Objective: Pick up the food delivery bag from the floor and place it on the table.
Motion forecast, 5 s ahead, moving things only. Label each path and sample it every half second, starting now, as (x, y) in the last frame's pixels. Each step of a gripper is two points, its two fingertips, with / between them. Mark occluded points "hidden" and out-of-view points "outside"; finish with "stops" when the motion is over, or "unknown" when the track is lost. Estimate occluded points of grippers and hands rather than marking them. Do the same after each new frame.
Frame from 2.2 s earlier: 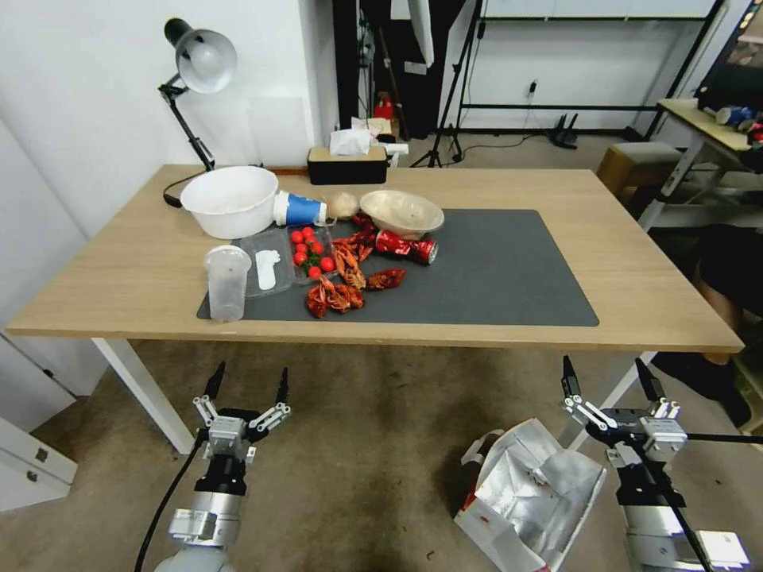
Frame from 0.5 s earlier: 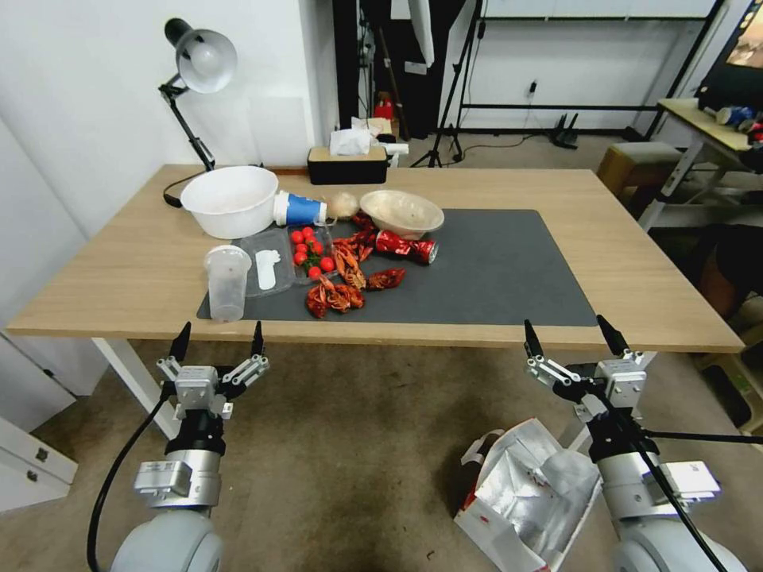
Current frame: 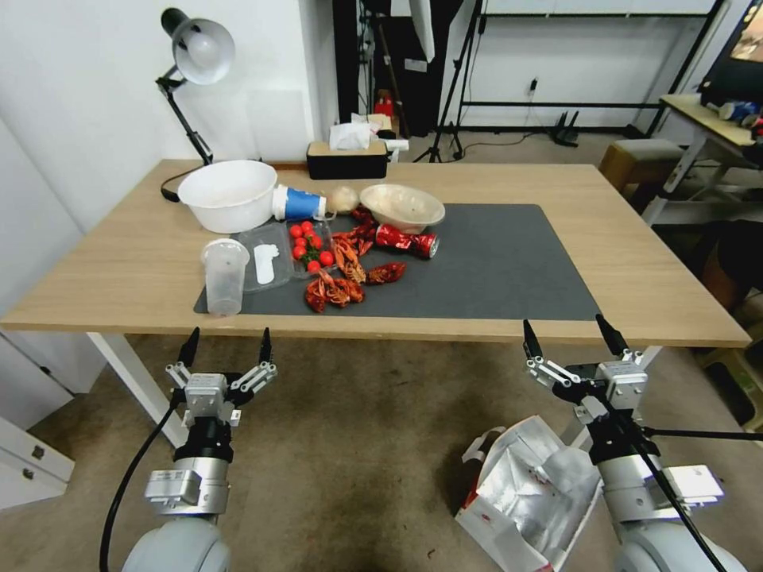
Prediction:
red and white food delivery bag: (532, 496) (533, 493) (535, 491) (537, 489) (541, 488) (545, 487) (550, 485) (555, 483) (559, 481) (564, 480) (569, 478)
robot's left gripper: (201, 328)/(268, 328) (204, 330)/(271, 331) (208, 333)/(275, 335) (211, 335)/(279, 338) (214, 335)/(281, 339) (220, 340)/(287, 345) (225, 336)/(292, 343) (233, 337)/(299, 346) stops
robot's right gripper: (597, 317)/(527, 322) (602, 316)/(531, 320) (604, 317)/(533, 320) (605, 318)/(534, 320) (608, 319)/(537, 320) (609, 317)/(538, 318) (612, 314)/(539, 315) (616, 313)/(542, 313) stops

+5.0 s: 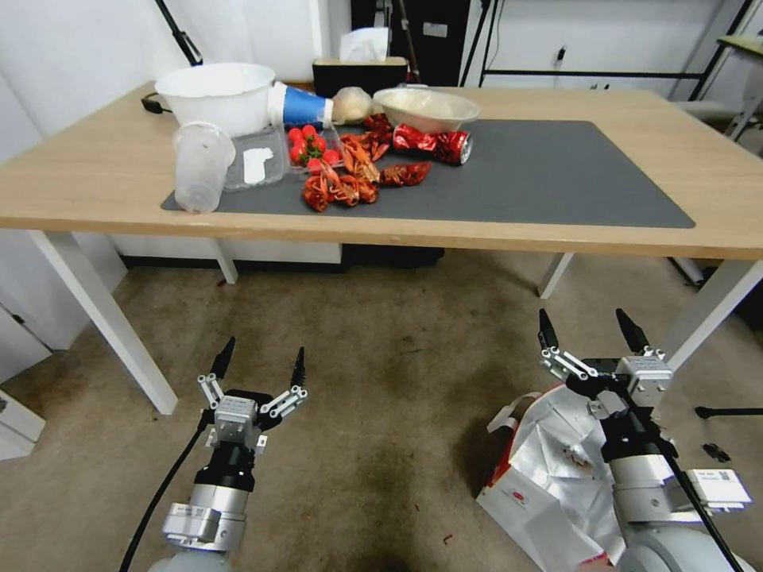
red and white food delivery bag: (569, 478) (573, 474) (578, 471) (583, 468) (587, 465) (591, 462) stops
robot's left gripper: (237, 339)/(304, 349) (241, 340)/(307, 350) (244, 342)/(310, 353) (248, 343)/(314, 355) (248, 344)/(313, 355) (248, 343)/(315, 354) (253, 342)/(319, 354) (234, 337)/(301, 344) (225, 337)/(290, 339) (229, 345)/(290, 346) (229, 346)/(289, 347)
robot's right gripper: (618, 311)/(544, 311) (617, 312)/(543, 312) (619, 311)/(545, 311) (625, 309)/(551, 308) (626, 307)/(552, 306) (628, 306)/(554, 304) (630, 305)/(555, 303) (647, 313)/(570, 311) (727, 337)/(639, 330) outside/(684, 370) outside/(708, 397)

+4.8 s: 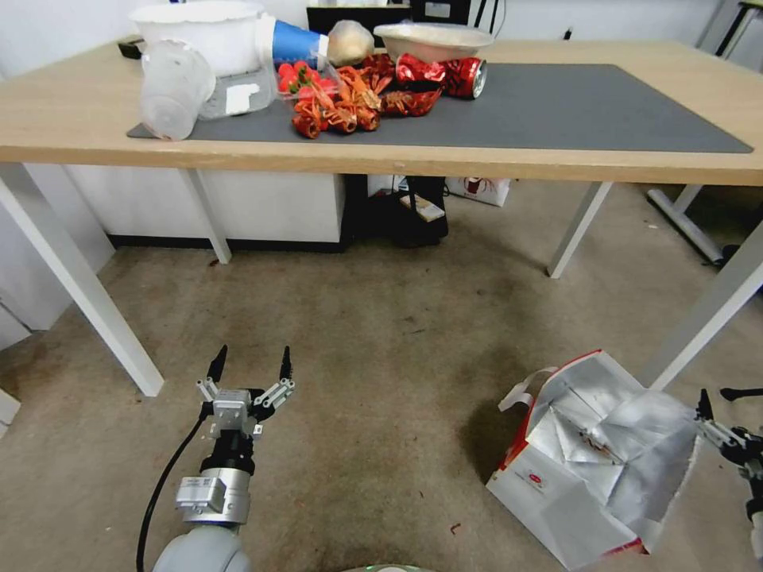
red and white food delivery bag: (594, 460) (594, 460) (594, 460) (595, 462) (595, 465) (595, 463) (595, 456) (576, 462) (556, 443) (536, 423) (532, 433)
robot's left gripper: (229, 346)/(289, 347) (231, 347)/(291, 349) (234, 351)/(294, 353) (231, 350)/(291, 352) (229, 348)/(290, 350) (228, 348)/(289, 350) (222, 346)/(284, 347) (216, 344)/(278, 342) (215, 337)/(276, 336) (210, 329)/(274, 329) (212, 327)/(277, 328)
robot's right gripper: outside/(705, 390) outside/(705, 411) (758, 427)/(686, 408) (718, 430)/(672, 416) (696, 426)/(688, 424) (695, 427)/(695, 427) (667, 376)/(666, 376) (613, 322)/(612, 322) (576, 276)/(576, 276) (551, 254)/(551, 255) (549, 267)/(549, 267)

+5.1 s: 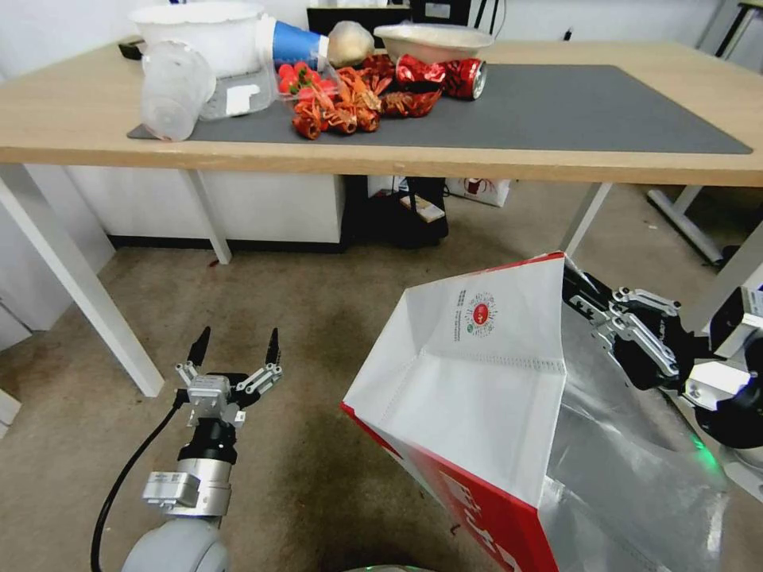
red and white food delivery bag: (532, 436) (536, 440) (536, 442) (541, 446) (545, 451) (551, 453) (555, 451) (558, 450) (560, 449) stops
robot's left gripper: (212, 328)/(277, 330) (220, 329)/(283, 334) (222, 328)/(286, 334) (223, 328)/(288, 335) (223, 328)/(290, 336) (225, 330)/(291, 338) (228, 330)/(295, 340) (232, 330)/(299, 341) stops
robot's right gripper: (550, 269)/(550, 269) (554, 273)/(554, 273) (555, 274)/(555, 274) (560, 280)/(560, 280) (573, 277)/(573, 277) (583, 269)/(583, 269) (591, 265)/(591, 265) (594, 263)/(594, 263) (600, 259)/(600, 260) (606, 257)/(605, 257) (610, 256)/(610, 257)

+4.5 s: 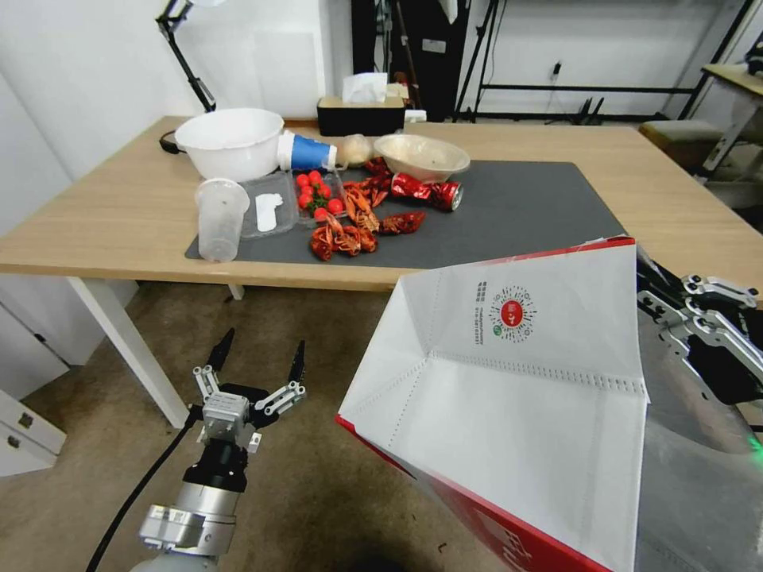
red and white food delivery bag: (564, 447) (565, 448) (566, 449) (566, 448) (566, 446) (565, 445) (564, 443) (561, 445) (564, 443) (567, 403) (577, 322)
robot's right gripper: (606, 257)/(605, 257) (610, 256)/(610, 257) (610, 259)/(610, 260) (611, 259)/(611, 259) (612, 256)/(612, 257) (612, 255)/(612, 256) (611, 254)/(611, 255) (608, 256)/(608, 256) (610, 254)/(610, 254) (623, 210)/(623, 211) (682, 107)/(681, 107)

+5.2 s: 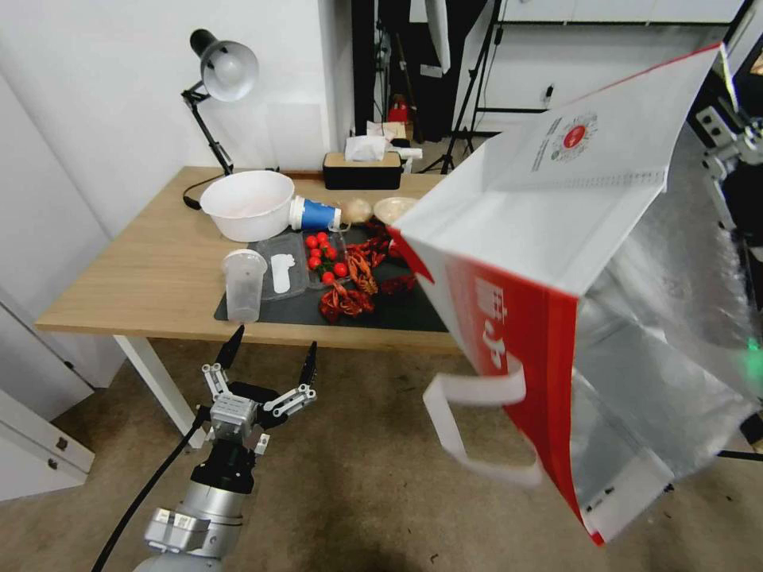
red and white food delivery bag: (584, 284) (611, 257) (637, 229) (622, 226) (605, 226) (593, 215) (567, 209) (556, 209) stops
robot's left gripper: (247, 327)/(316, 343) (251, 330)/(320, 347) (259, 334)/(328, 353) (260, 338)/(330, 358) (261, 339)/(331, 360) (262, 339)/(332, 360) (261, 338)/(330, 359) (258, 336)/(326, 354) (253, 341)/(319, 357) (252, 351)/(315, 366) (255, 358)/(314, 372)
robot's right gripper: (689, 70)/(689, 70) (759, 14)/(759, 14) outside (756, 58)/(756, 58) (727, 106)/(727, 106) (728, 117)/(722, 108) (732, 119)/(708, 94) (754, 125)/(710, 101) (722, 190)/(656, 191) (656, 281)/(590, 290) (636, 350)/(573, 355)

